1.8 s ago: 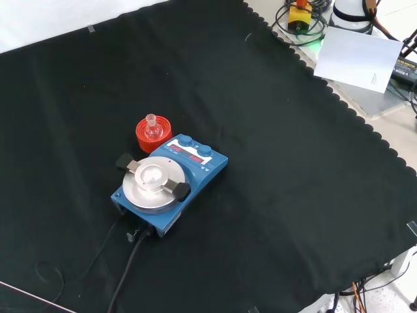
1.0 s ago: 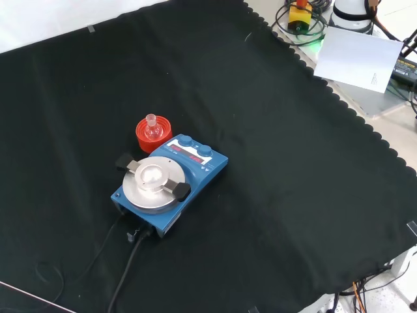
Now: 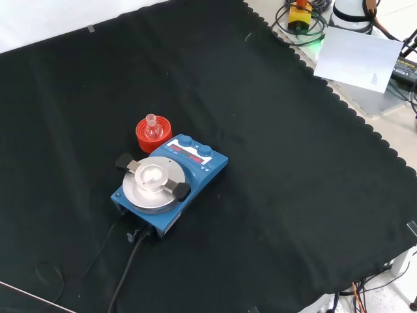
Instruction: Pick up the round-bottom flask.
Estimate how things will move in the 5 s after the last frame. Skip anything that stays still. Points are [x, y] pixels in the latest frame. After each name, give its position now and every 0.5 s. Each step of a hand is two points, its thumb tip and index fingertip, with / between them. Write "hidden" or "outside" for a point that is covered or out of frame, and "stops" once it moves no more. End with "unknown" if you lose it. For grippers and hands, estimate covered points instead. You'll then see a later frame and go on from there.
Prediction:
white robot hand: outside outside outside [166, 41]/[132, 30] [162, 60]/[128, 51] [157, 78]/[125, 72] [153, 96]/[122, 93] [157, 104]/[127, 101] [161, 110]/[131, 109] [161, 113]/[131, 111] [161, 118]/[133, 117]

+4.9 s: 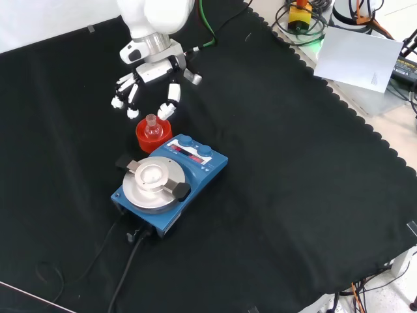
white robot hand: [161, 117]/[133, 116] [160, 122]/[133, 120] [161, 123]/[135, 122] [161, 123]/[137, 123] [161, 125]/[141, 124] [160, 127]/[145, 125] [159, 128]/[144, 125] [156, 122]/[144, 120] [154, 111]/[146, 109] [158, 108]/[145, 105] [160, 113]/[139, 111]

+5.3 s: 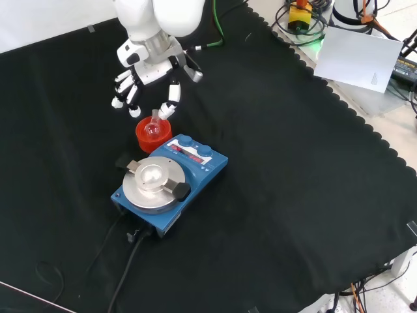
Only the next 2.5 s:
white robot hand: [162, 117]/[136, 115] [164, 118]/[145, 117] stops

